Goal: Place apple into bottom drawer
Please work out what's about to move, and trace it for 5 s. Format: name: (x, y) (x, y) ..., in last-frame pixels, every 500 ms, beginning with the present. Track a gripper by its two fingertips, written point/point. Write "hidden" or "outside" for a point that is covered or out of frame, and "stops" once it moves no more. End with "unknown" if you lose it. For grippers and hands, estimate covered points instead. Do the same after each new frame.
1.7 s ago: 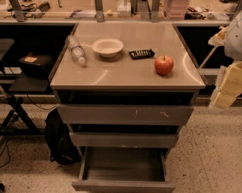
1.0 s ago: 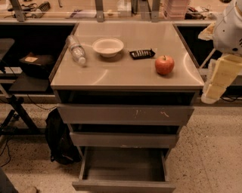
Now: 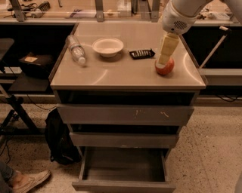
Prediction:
red apple: (164, 65) (164, 65) (164, 65) (164, 65) (164, 65) (164, 65) (164, 65) (164, 65) (164, 65) (164, 65) (173, 59)
robot gripper: (160, 66)/(159, 21) (171, 68)/(173, 30) (172, 68)/(176, 33) (168, 70)/(174, 35) (167, 75)/(173, 41) (165, 76)/(171, 43) (160, 78)/(165, 46) (154, 79)/(158, 51) (153, 77)/(155, 55) (153, 74)/(154, 57) (159, 66)/(163, 49)

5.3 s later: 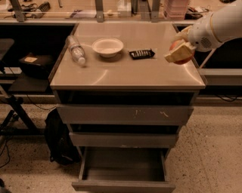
red apple: (181, 52) (174, 41) (178, 53) (189, 75) (200, 98) (184, 108) (167, 118) (154, 144) (152, 147) (157, 160) (162, 180)
robot gripper: (166, 58)/(172, 41) (152, 46)/(163, 24) (156, 57)/(168, 34) (168, 79)/(179, 57) (180, 101)/(190, 80) (165, 112)/(174, 92) (151, 123)/(158, 104) (139, 148)/(145, 131) (138, 150)/(144, 135) (144, 164)/(150, 148) (149, 182)/(156, 168)

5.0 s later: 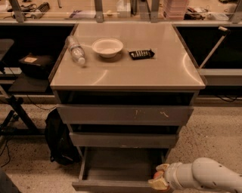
red apple: (162, 180) (153, 176) (151, 175) (148, 173) (145, 171) (144, 169) (147, 170) (148, 167) (144, 167) (142, 169) (142, 170)
robot gripper: (149, 182)/(156, 168) (142, 177)/(149, 165) (140, 176)/(146, 165) (137, 174)/(143, 163) (135, 172)/(141, 161) (135, 170)/(141, 160) (139, 170)/(144, 161) (140, 166)/(146, 159) (137, 167)/(143, 159) (134, 169)/(140, 161) (134, 169)/(140, 160)

